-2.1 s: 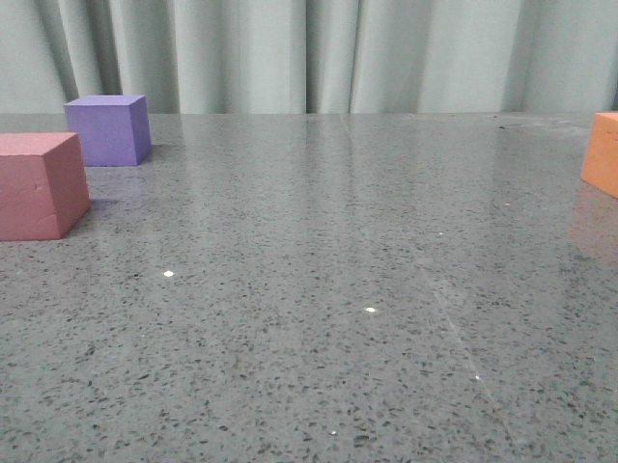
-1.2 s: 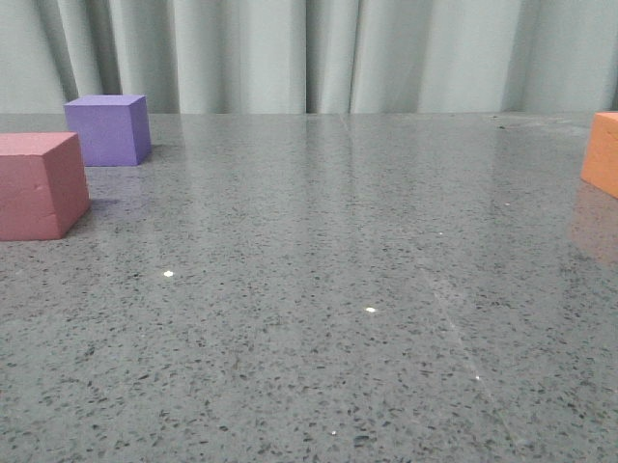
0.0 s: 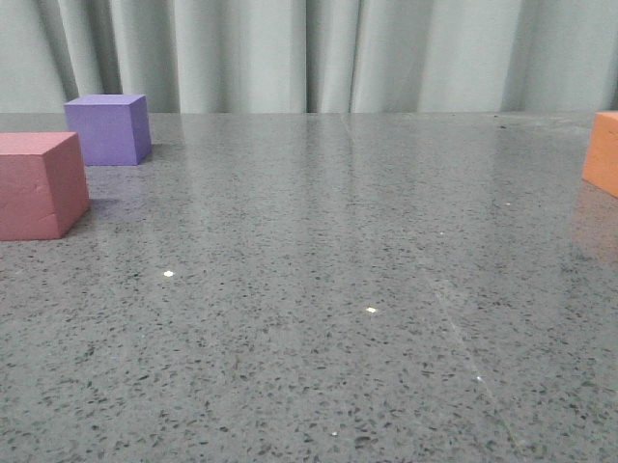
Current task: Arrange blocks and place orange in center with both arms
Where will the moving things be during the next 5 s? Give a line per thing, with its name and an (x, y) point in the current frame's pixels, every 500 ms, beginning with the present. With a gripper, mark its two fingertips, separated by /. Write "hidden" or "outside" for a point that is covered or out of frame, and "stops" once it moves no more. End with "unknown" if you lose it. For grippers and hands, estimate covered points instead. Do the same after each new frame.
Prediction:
orange block: (614, 154) (614, 154) (614, 154) (616, 154) (616, 154) (550, 80) (377, 87) (349, 122) (326, 150) stops
robot's right gripper: outside outside outside outside (614, 161)/outside (513, 57)/(568, 62) (344, 89)/(398, 93) (306, 148)/(358, 151) (294, 146)/(362, 151) (292, 33)/(365, 37) outside

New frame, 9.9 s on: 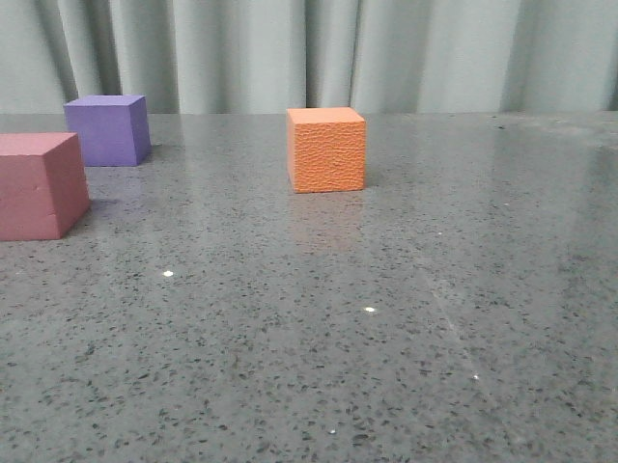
orange block: (326, 150) (326, 150) (326, 150) (326, 150) (326, 150) (326, 150) (326, 150) (326, 150) (326, 150) (320, 149) (279, 73)
robot's left gripper: outside outside outside outside outside (237, 6)/outside (286, 82)/(360, 74) (289, 123)/(361, 118) (298, 121)/(368, 116) (290, 126)/(349, 124) (291, 109)/(332, 109)

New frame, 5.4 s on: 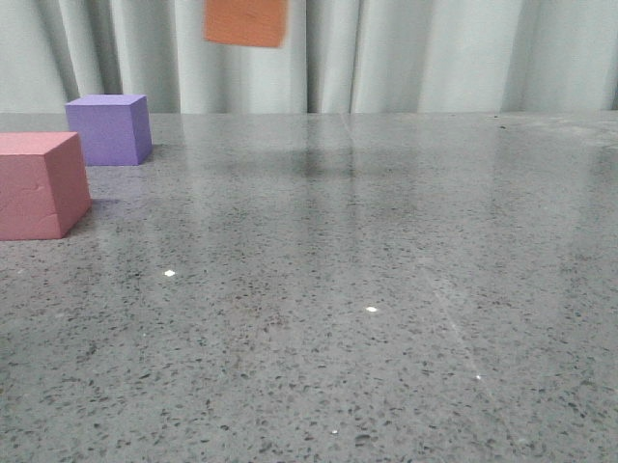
orange block: (245, 12) (142, 30) (52, 53) (44, 68) (52, 88) (63, 120) (69, 137) (73, 148) stops
robot's left gripper: outside outside (24, 17)/(73, 23) (10, 47)/(57, 43) (30, 59)/(75, 57) (48, 91)/(90, 89) (55, 108)/(96, 107) (61, 129)/(102, 129) (62, 128)/(103, 128) (61, 127)/(103, 128) (47, 144)/(108, 146)

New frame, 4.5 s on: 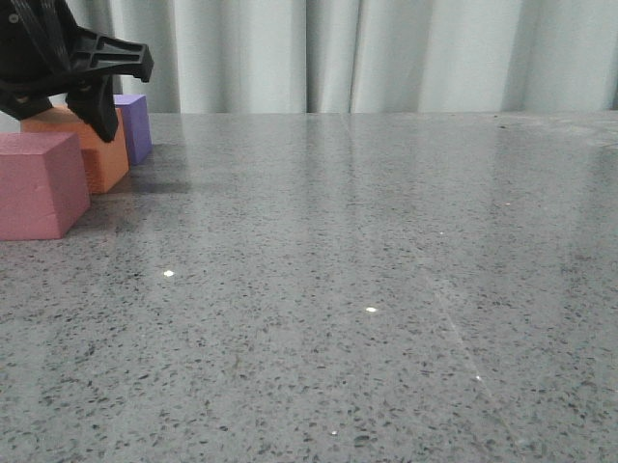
robot's left gripper: (61, 127)/(103, 128) (47, 144)/(108, 146) (41, 70)/(105, 71) outside outside outside outside outside outside outside outside

